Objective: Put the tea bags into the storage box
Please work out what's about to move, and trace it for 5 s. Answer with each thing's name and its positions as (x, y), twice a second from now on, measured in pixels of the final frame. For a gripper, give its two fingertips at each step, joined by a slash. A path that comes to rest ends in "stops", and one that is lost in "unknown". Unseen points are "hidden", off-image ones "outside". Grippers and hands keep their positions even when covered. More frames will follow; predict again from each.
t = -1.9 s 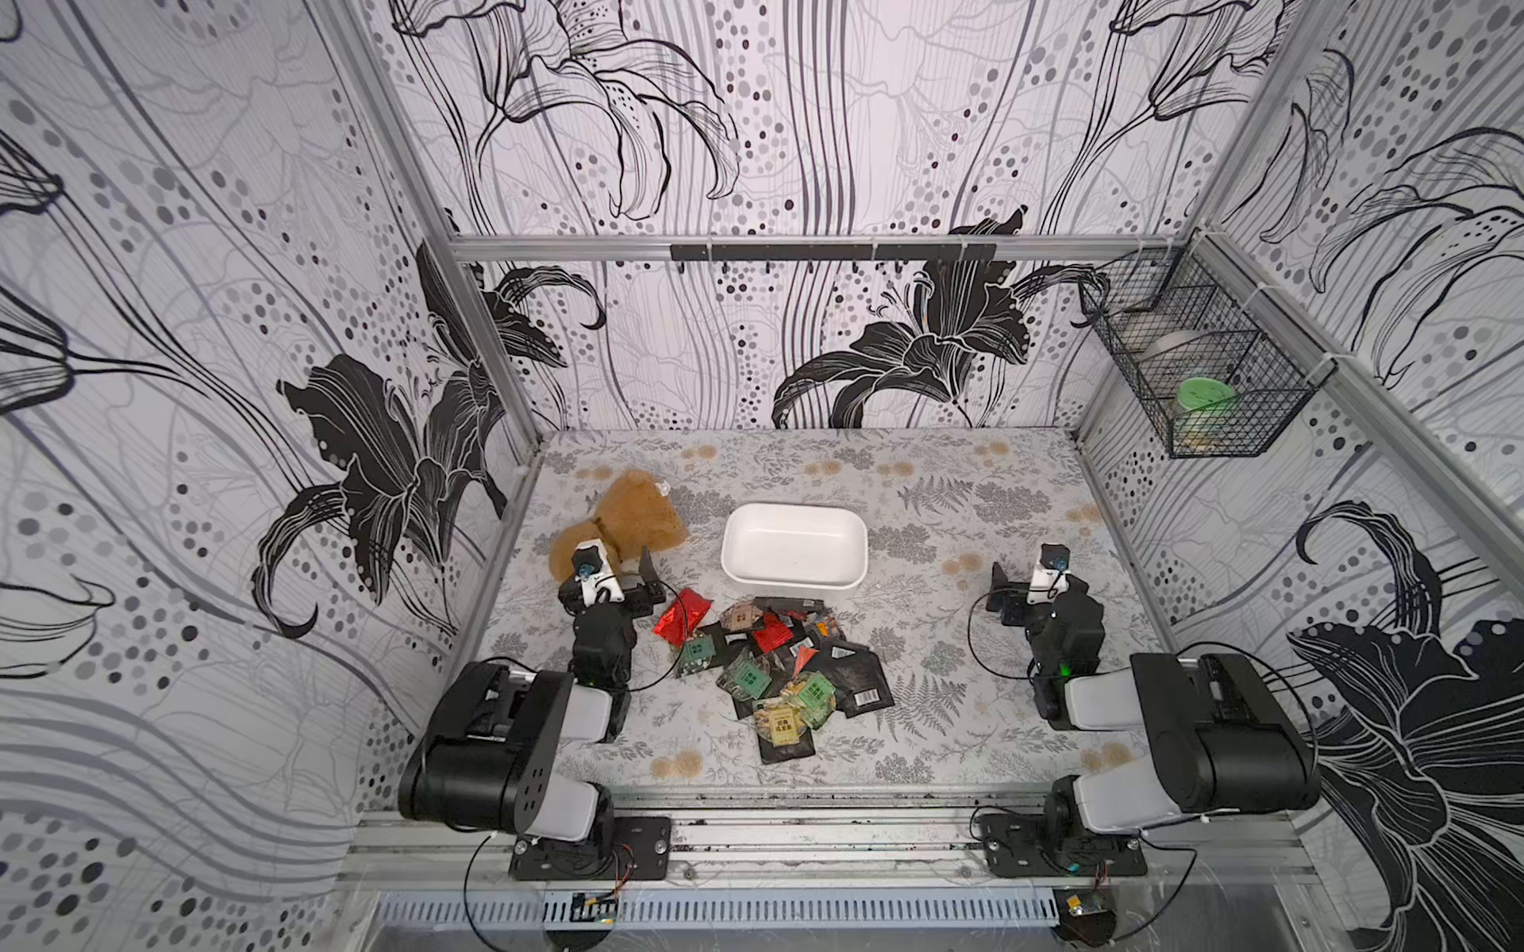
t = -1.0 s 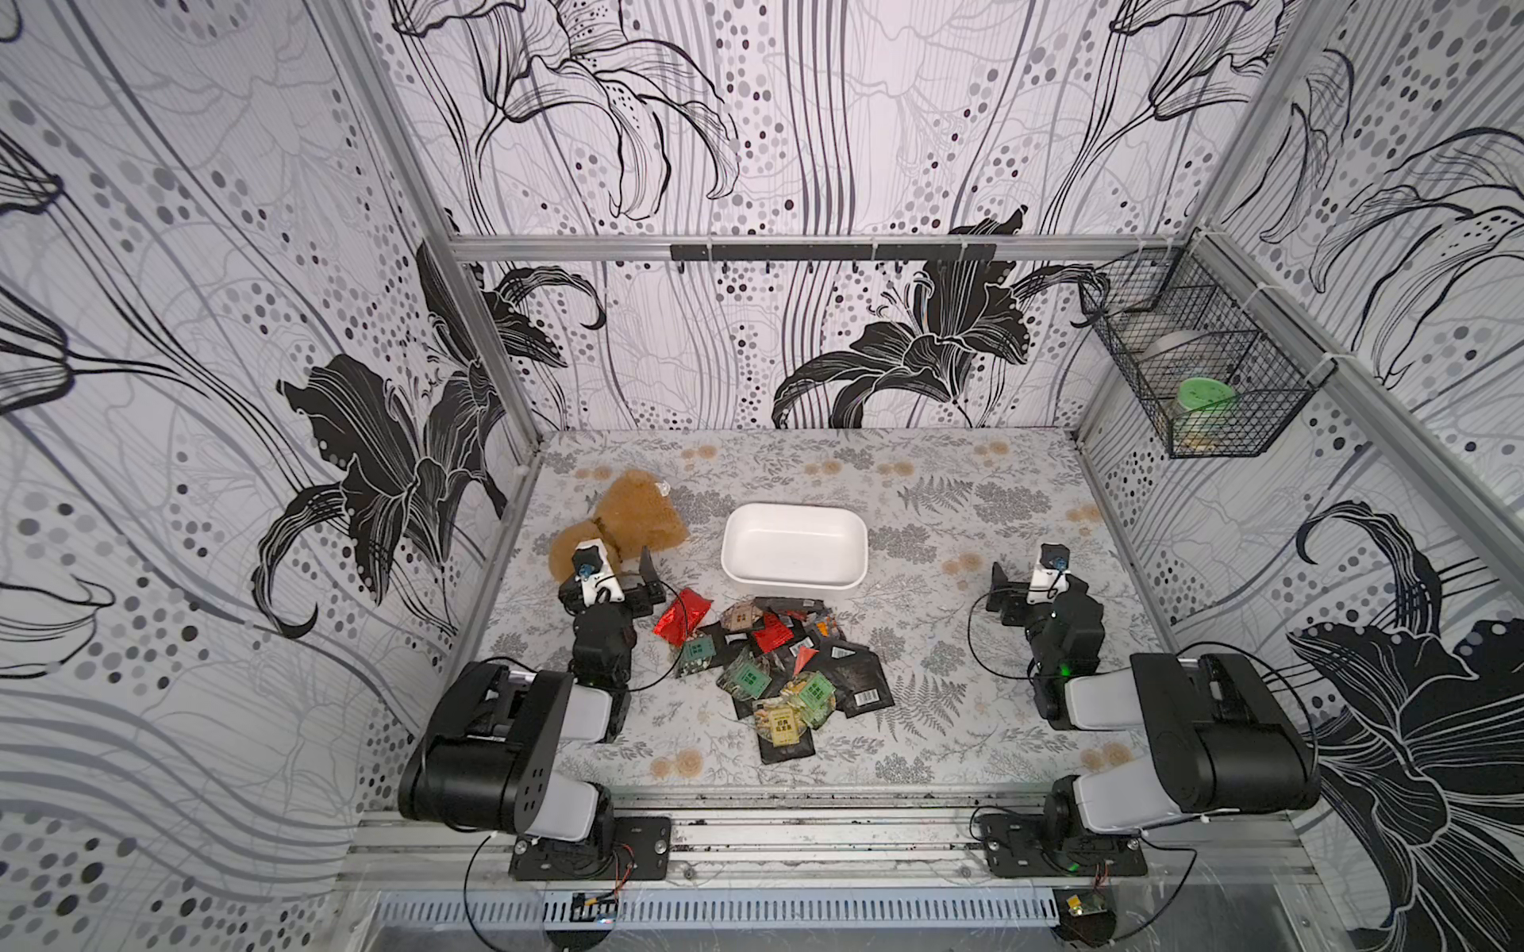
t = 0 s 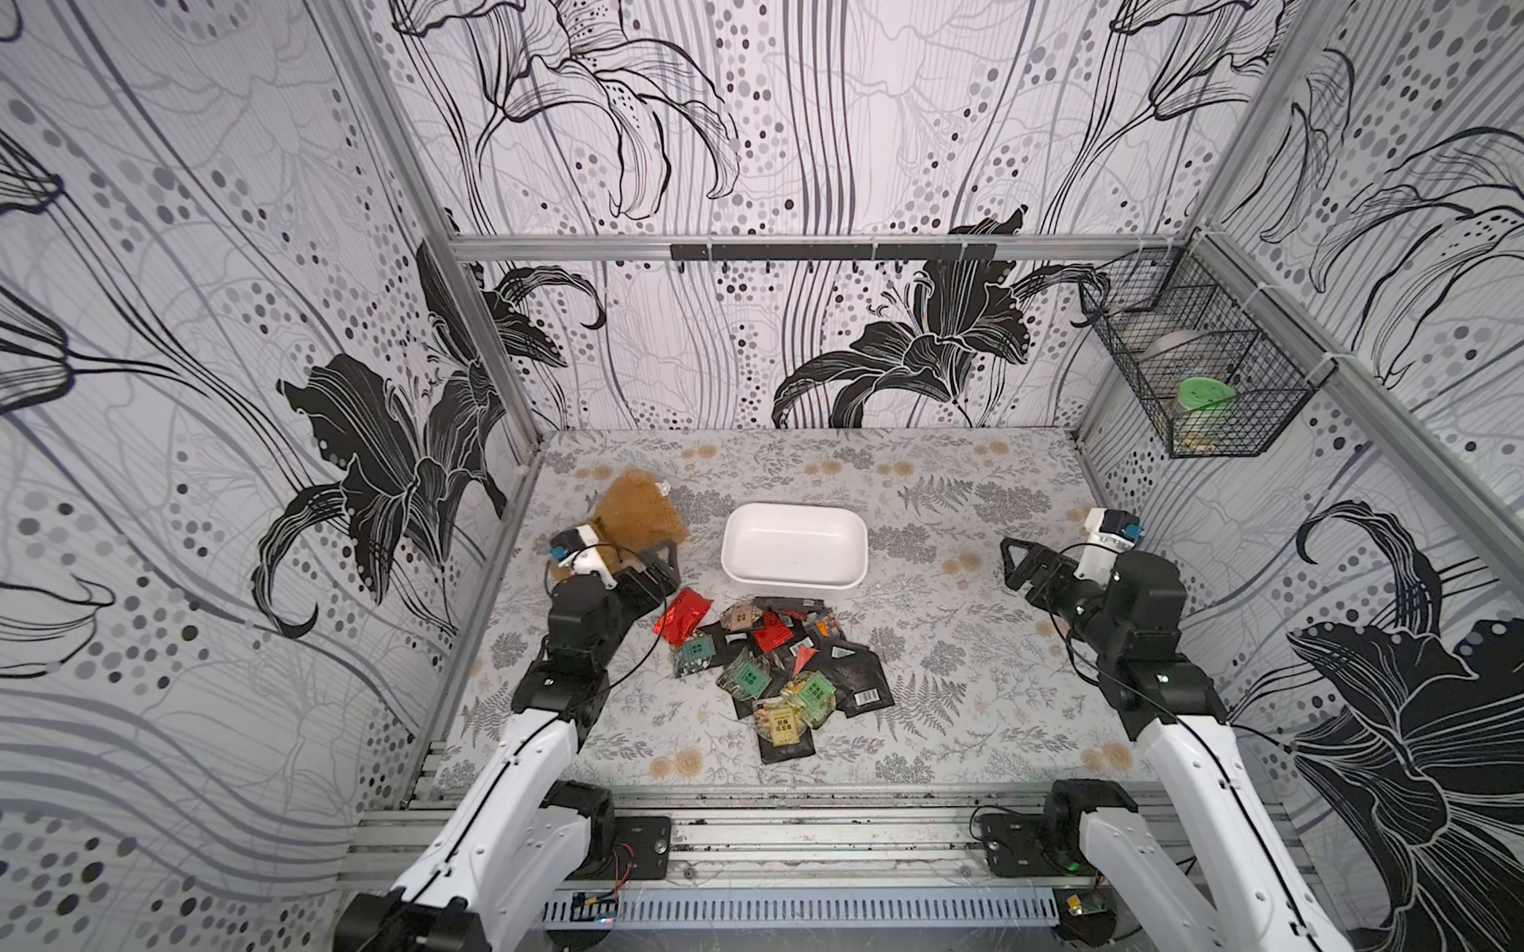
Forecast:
black tea bag with green label: (810, 697) (810, 697) (810, 697) (811, 696) (815, 692) (817, 683) (814, 678) (829, 662) (850, 637) (819, 572) (789, 525)
robot's left gripper: (633, 569)/(676, 544) (784, 666)/(820, 665) (793, 696)/(818, 693) (792, 695)/(812, 690) (791, 701)/(811, 695) (797, 696)/(816, 690) (799, 694)/(818, 688) (796, 677)/(817, 670) (754, 673)/(777, 663) (729, 678)/(752, 665) (711, 686)/(732, 672)
robot's right gripper: (1002, 543)/(1047, 563) (875, 632)/(904, 632) (845, 681)/(866, 681) (842, 684)/(863, 685) (838, 686)/(856, 687) (832, 685)/(849, 687) (835, 680)/(840, 681) (840, 666)/(840, 666) (866, 652)/(866, 652) (854, 595)/(854, 595) (786, 521)/(786, 521)

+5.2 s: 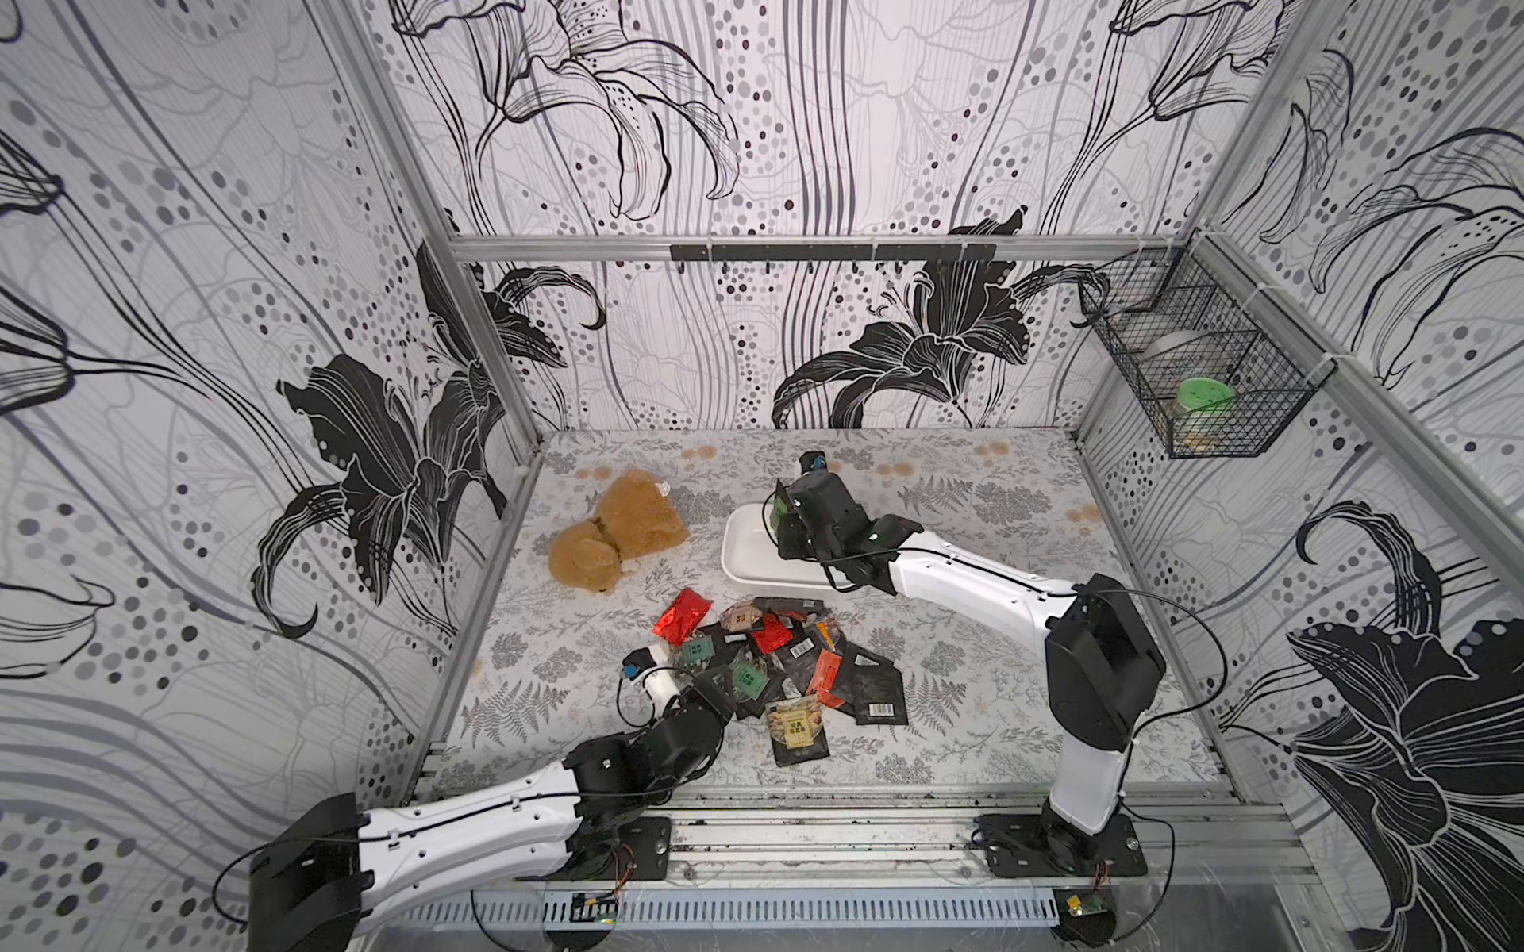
black tea bag with green label: (786, 521) (817, 564) stops
black tea bag with barcode: (879, 695) (879, 695) (879, 695) (879, 695) (879, 695) (878, 694) (876, 691) (873, 684) (872, 680) (868, 662) (852, 590)
robot's left gripper: (707, 688)/(729, 673) (698, 692)/(728, 672) (775, 680)/(805, 672) (850, 692)/(879, 688) (844, 698)/(871, 693) (842, 700)/(868, 695) (846, 700)/(866, 696) (853, 699)/(872, 696) (863, 694)/(878, 691) (876, 694)/(877, 694) (874, 666)/(874, 666)
robot's right gripper: (792, 521)/(792, 521) (829, 537)/(855, 535) (898, 624)/(932, 625) (904, 684)/(931, 688) (900, 689)/(906, 689) (898, 692)/(900, 692) (895, 691)/(897, 692) (893, 690)/(895, 690) (894, 691)/(896, 691) (896, 693)/(900, 693) (920, 653)/(929, 654)

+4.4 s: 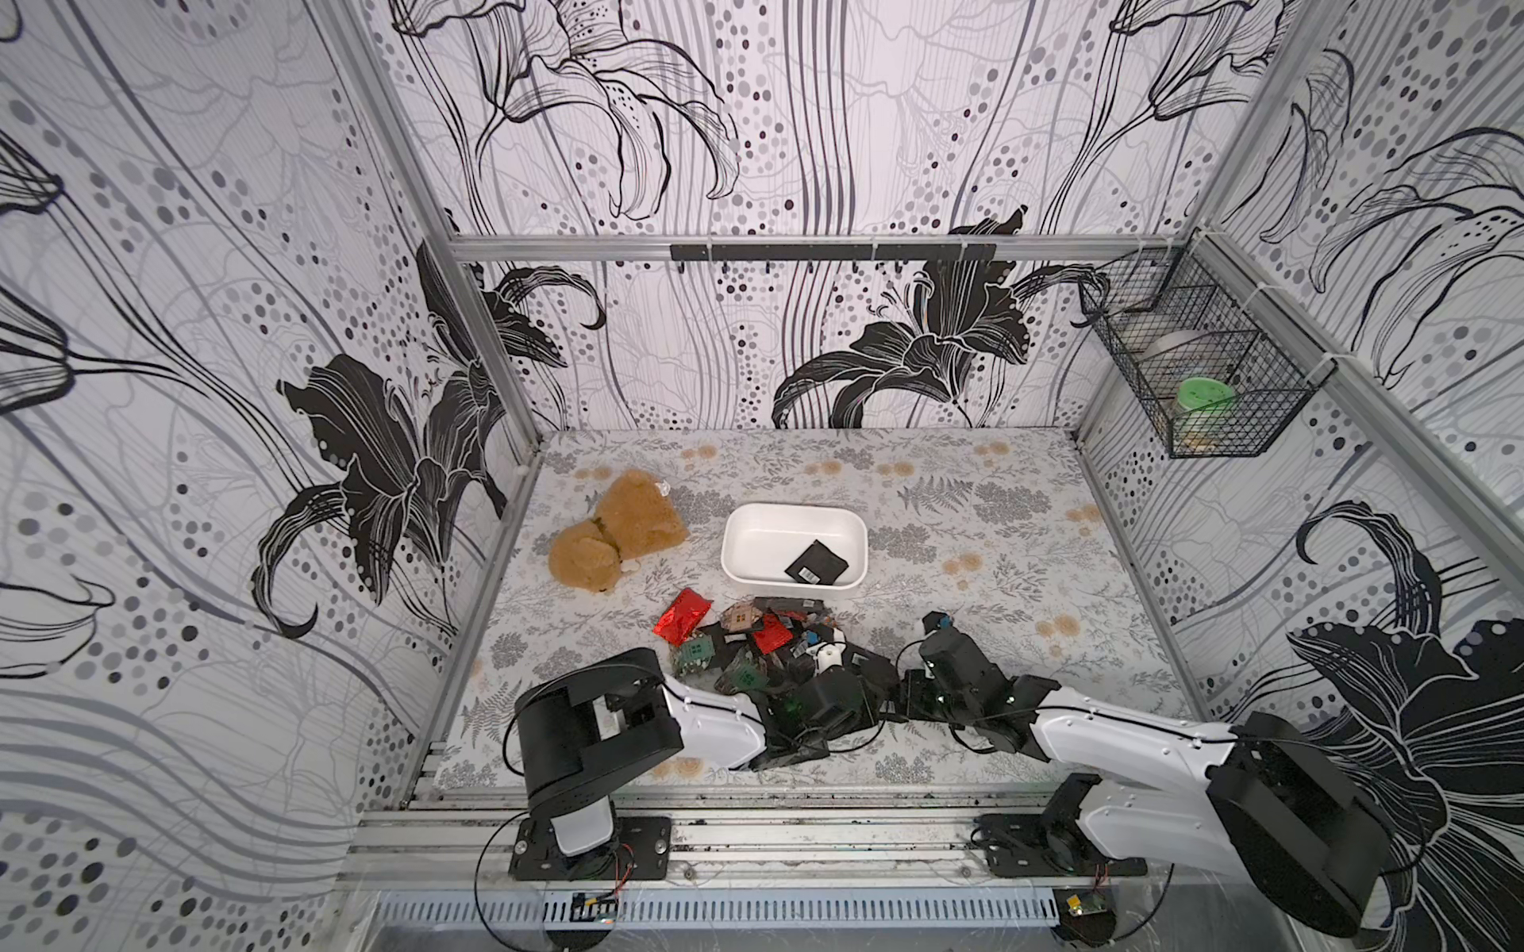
black tea bag with barcode: (872, 676) (855, 605) (838, 533) (814, 557) (806, 559) stops
robot's left gripper: (872, 695)/(880, 693) (873, 679)/(874, 679) (836, 539)/(837, 539) (803, 538)/(805, 537) (747, 539)/(795, 520) (773, 663)/(806, 657) (776, 711)/(796, 705) (773, 720)/(783, 716) (781, 724)/(787, 722) stops
robot's right gripper: (896, 692)/(899, 693) (913, 660)/(921, 661) (927, 652)/(938, 651) (925, 654)/(938, 653) (923, 657)/(937, 655) (882, 676)/(898, 675) (839, 707)/(856, 705) (813, 717)/(833, 713) (807, 719)/(829, 716) (807, 723)/(829, 721) (799, 723)/(815, 721)

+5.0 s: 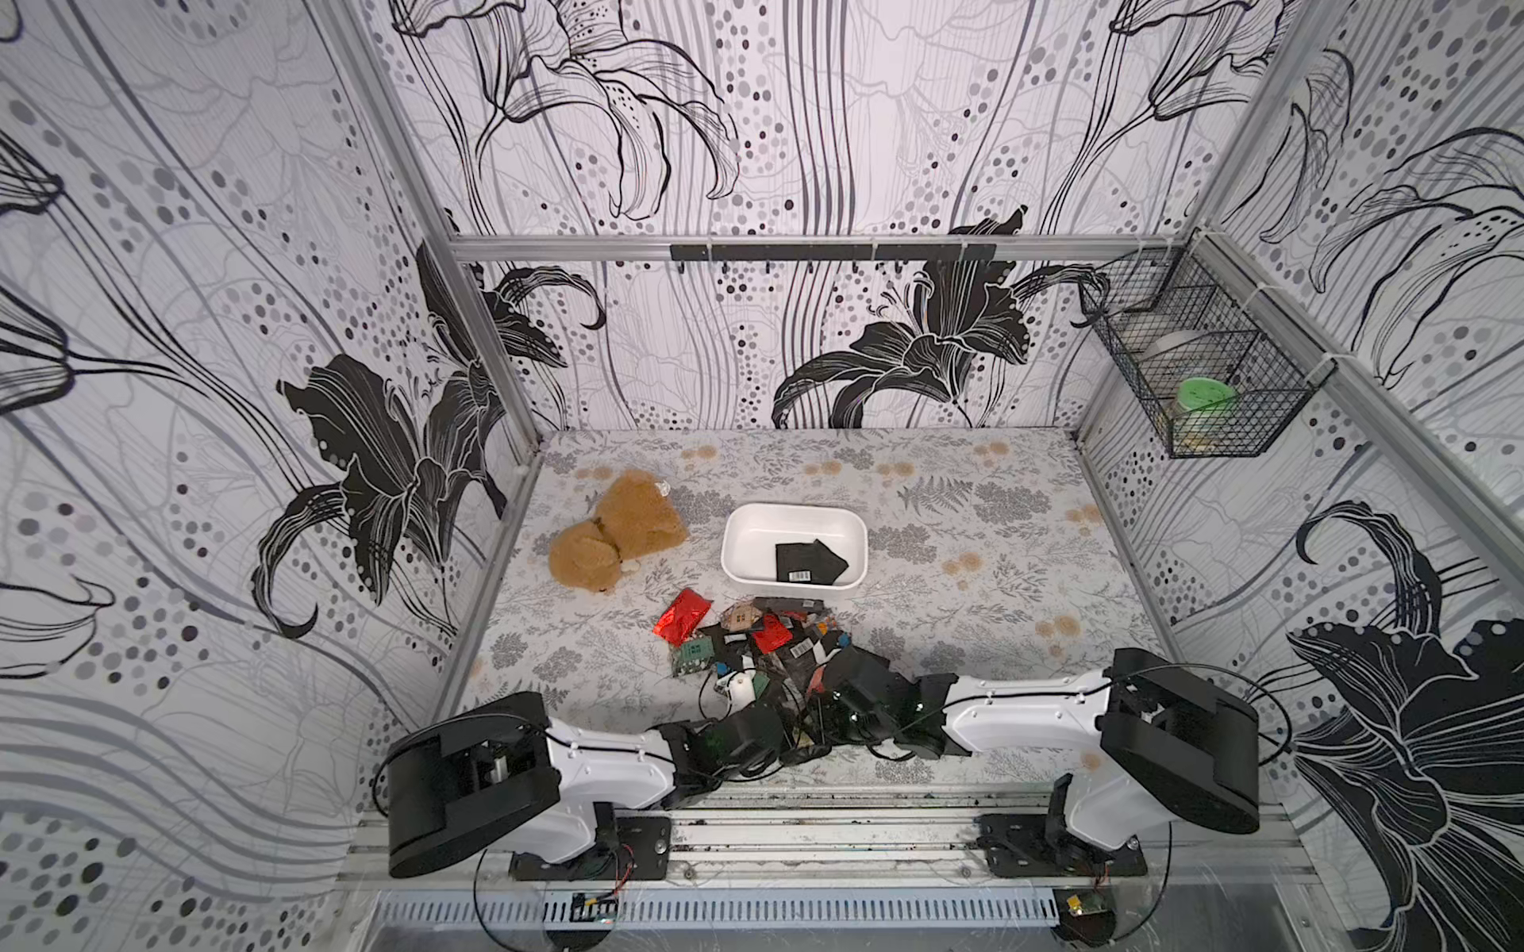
black tea bag with yellow label: (803, 728) (803, 657) (803, 585) (803, 514) (794, 519) (805, 548) (810, 562) stops
robot's left gripper: (790, 720)/(793, 719) (785, 708)/(792, 705) (703, 676)/(744, 655) (689, 694)/(732, 672) (679, 700)/(723, 675) (675, 696)/(717, 671) (719, 678)/(760, 667) (804, 656)/(837, 655) (831, 658)/(852, 658) stops
robot's right gripper: (799, 723)/(815, 721) (810, 719)/(813, 718) (856, 613)/(859, 613) (821, 503)/(823, 503) (807, 508)/(809, 508) (816, 534)/(828, 532) (872, 561)/(888, 558) (888, 660)/(895, 658) (883, 658)/(886, 657) (881, 668)/(884, 667) (877, 668)/(878, 668)

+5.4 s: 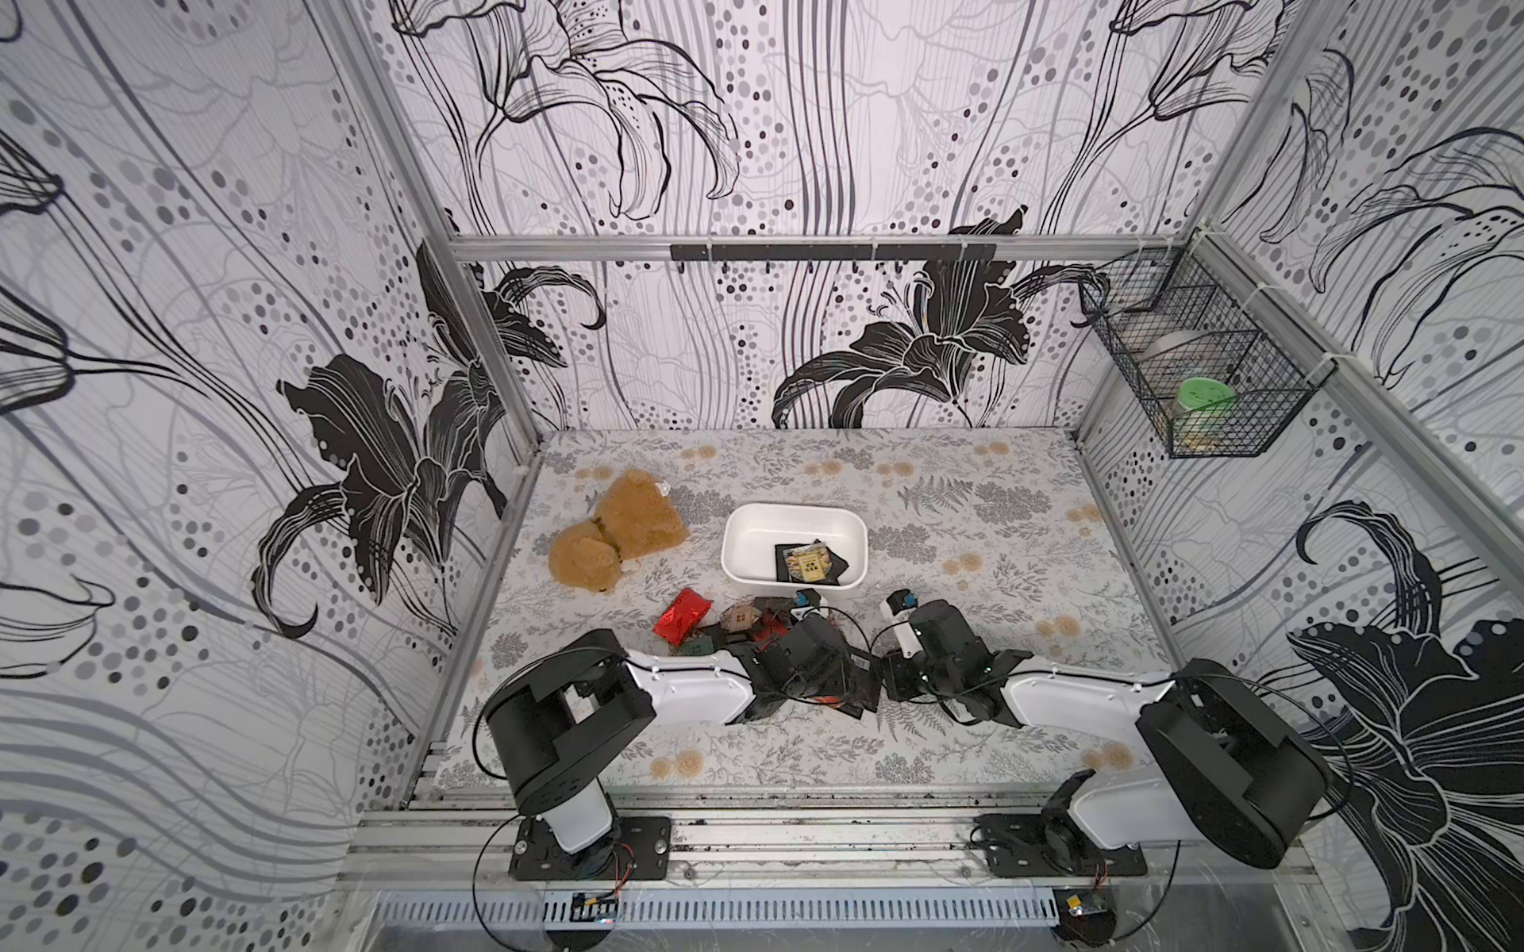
black tea bag with barcode: (853, 676) (850, 674) (848, 668) (823, 602) (801, 547) (776, 562) stops
robot's left gripper: (833, 667)/(852, 666) (841, 670)/(859, 669) (860, 667)/(860, 667) (823, 602)/(823, 602) (803, 528)/(803, 528) (765, 524)/(804, 520) (769, 588)/(813, 589) (800, 681)/(825, 680) stops
robot's right gripper: (876, 669)/(878, 668) (876, 669)/(877, 668) (877, 663)/(879, 662) (900, 644)/(908, 643) (896, 647)/(911, 644) (894, 648)/(910, 644) (877, 660)/(887, 656) (856, 675)/(861, 672) stops

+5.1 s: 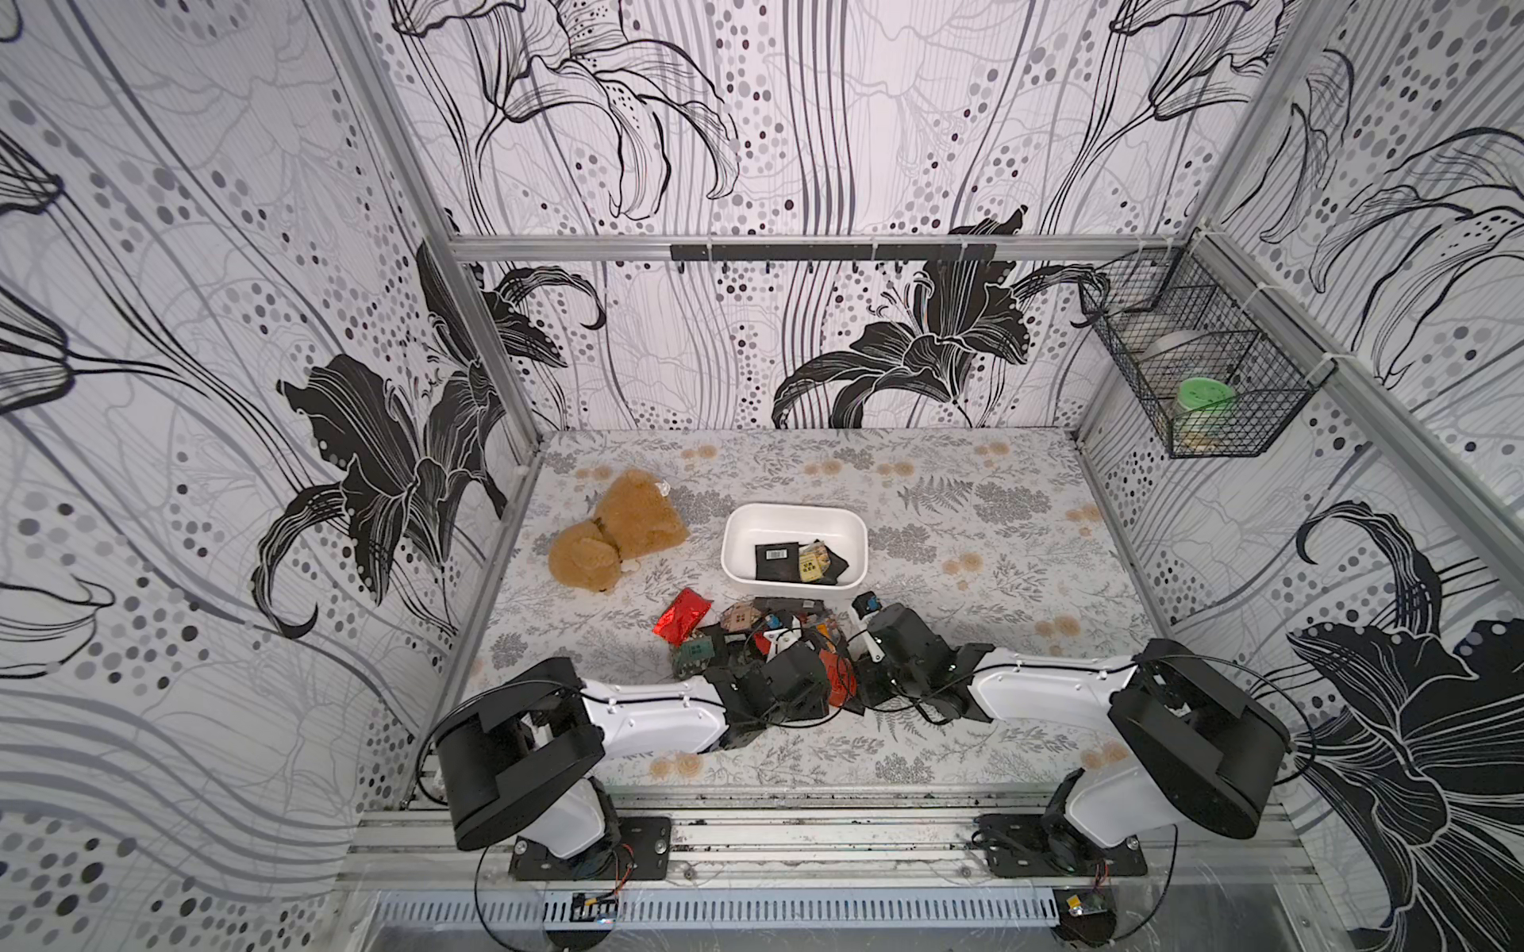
black tea bag with red-orange label: (836, 681) (836, 681) (836, 681) (829, 667) (800, 591) (797, 574) (794, 556) stops
robot's left gripper: (803, 689)/(828, 686) (811, 691)/(833, 689) (822, 691)/(833, 690) (824, 684)/(824, 684) (784, 580)/(785, 580) (785, 528)/(808, 525) (727, 534)/(785, 522) (710, 647)/(748, 631) (705, 679)/(727, 667) (721, 666)/(736, 658) (725, 672)/(739, 665)
robot's right gripper: (856, 670)/(856, 670) (856, 670)/(856, 670) (856, 670)/(856, 670) (879, 658)/(880, 658) (920, 639)/(934, 638) (917, 639)/(938, 636) (910, 641)/(935, 637) (884, 651)/(908, 647) (809, 663)/(826, 664) (773, 661)/(786, 661) (775, 671)/(788, 672)

